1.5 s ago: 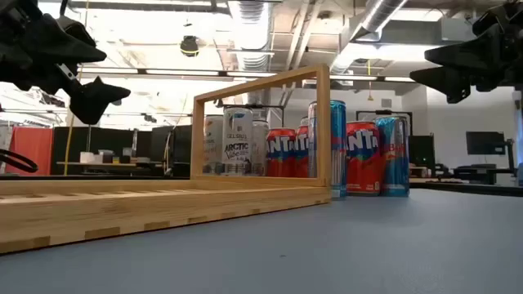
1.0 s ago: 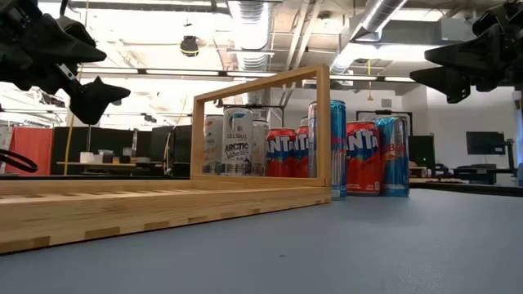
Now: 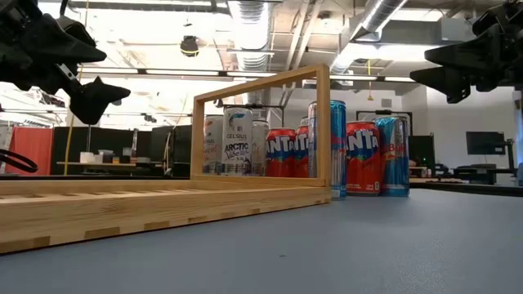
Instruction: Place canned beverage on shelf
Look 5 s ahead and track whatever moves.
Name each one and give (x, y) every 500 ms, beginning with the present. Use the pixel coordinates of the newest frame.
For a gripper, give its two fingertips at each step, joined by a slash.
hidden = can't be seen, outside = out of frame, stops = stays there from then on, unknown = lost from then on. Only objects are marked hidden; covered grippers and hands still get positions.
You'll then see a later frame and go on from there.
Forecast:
robot's left gripper: (130, 81)/(108, 47) (131, 81)/(108, 46) (129, 85)/(114, 45) (141, 89)/(138, 55) (144, 80)/(144, 45) (142, 37)/outside (133, 3)/outside (141, 8)/outside (140, 7)/outside (141, 8)/outside (141, 12)/outside
robot's right gripper: (419, 63)/(407, 77) (419, 63)/(407, 77) (419, 63)/(407, 77) (416, 66)/(407, 64) (423, 20)/(408, 54) (424, 13)/(409, 50) outside/(418, 13) outside outside (246, 22)/(260, 29) (228, 65)/(241, 71)

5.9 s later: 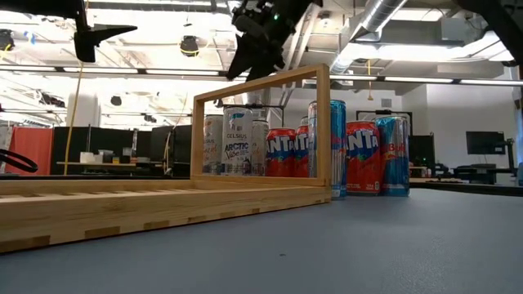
white Celsius Arctic Vibe can: (237, 146) (237, 146) (237, 146) (237, 146) (232, 110) (227, 66) (205, 38) (187, 35) (172, 39) (187, 66) (186, 87)
robot's left gripper: (142, 17)/outside (142, 17)/outside (142, 17)/outside (142, 17)/outside (142, 17)/outside (142, 17)/outside (142, 20)/outside (143, 11)/outside outside outside outside
robot's right gripper: (231, 78)/(244, 85) (229, 103)/(243, 107) (226, 122)/(240, 125) (234, 124)/(242, 125) (235, 104)/(243, 106) (230, 38)/(239, 43) (210, 5)/(216, 13) outside/(182, 5) (181, 0)/(185, 13) (191, 28)/(195, 36) (191, 59)/(191, 63)

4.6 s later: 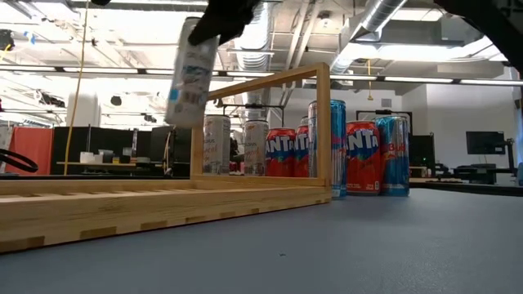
white Celsius Arctic Vibe can: (192, 73) (185, 91) (185, 103) (186, 115) (186, 127) (186, 134) (186, 136) stops
robot's right gripper: (194, 41)/(197, 48) (190, 61)/(189, 65) (190, 82)/(188, 84) (191, 84)/(188, 85) (190, 86)/(185, 87) (190, 103)/(185, 103) (195, 107)/(189, 107) (193, 107)/(186, 107) (192, 105)/(186, 105) (194, 103)/(188, 102) (196, 103)/(190, 101)

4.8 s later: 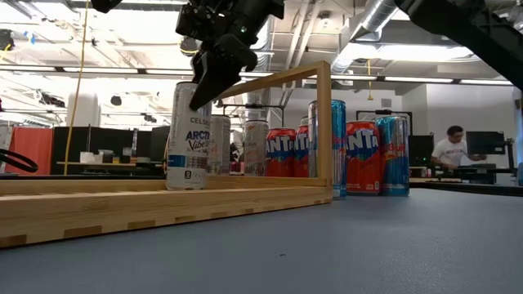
robot's left gripper: outside outside outside outside (174, 3)/outside (206, 11)/outside (214, 28)/outside (213, 40)/(232, 26) (188, 49)/(208, 44) (198, 57)/(215, 48) (193, 49)/(209, 40)
robot's right gripper: (194, 102)/(188, 102) (196, 103)/(187, 99) (203, 66)/(196, 65) (255, 44)/(258, 47) (310, 80)/(318, 81) (335, 95)/(346, 93) (335, 96)/(348, 97) (332, 95)/(344, 96) (331, 95)/(343, 96) (330, 94)/(342, 96) (320, 89)/(330, 95)

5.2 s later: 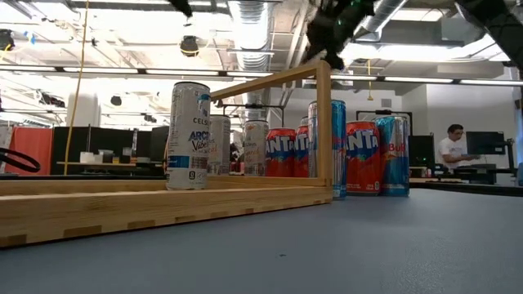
white Celsius Arctic Vibe can: (189, 136) (189, 136) (189, 136) (189, 136) (189, 136) (189, 136) (190, 136) (191, 133) (192, 123) stops
robot's left gripper: (195, 8)/outside outside outside outside outside outside stops
robot's right gripper: (303, 62)/(310, 77) (267, 12)/(258, 26) outside (195, 20)/(198, 33) (180, 51)/(183, 60) (185, 69)/(188, 75) (184, 96)/(188, 98) (189, 99)/(193, 100) (192, 83)/(197, 86) (189, 79)/(200, 84) (189, 84)/(199, 89)

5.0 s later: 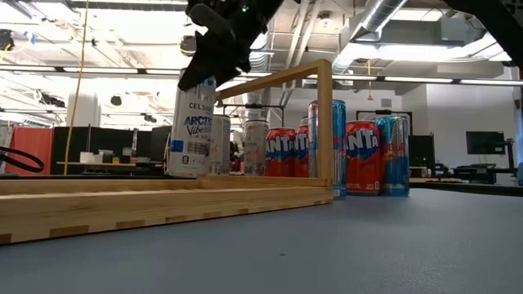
white Celsius Arctic Vibe can: (192, 123) (193, 123) (195, 126) (195, 126) (191, 136) (189, 136) (191, 136) (194, 137) stops
robot's right gripper: (189, 84)/(199, 89) (189, 84)/(198, 88) (191, 88)/(199, 92) (192, 88)/(200, 93) (188, 99)/(194, 102) (189, 102)/(195, 104) (189, 103)/(196, 105) (189, 84)/(194, 88) (188, 80)/(193, 86) (188, 51)/(193, 58) (264, 47)/(273, 50)

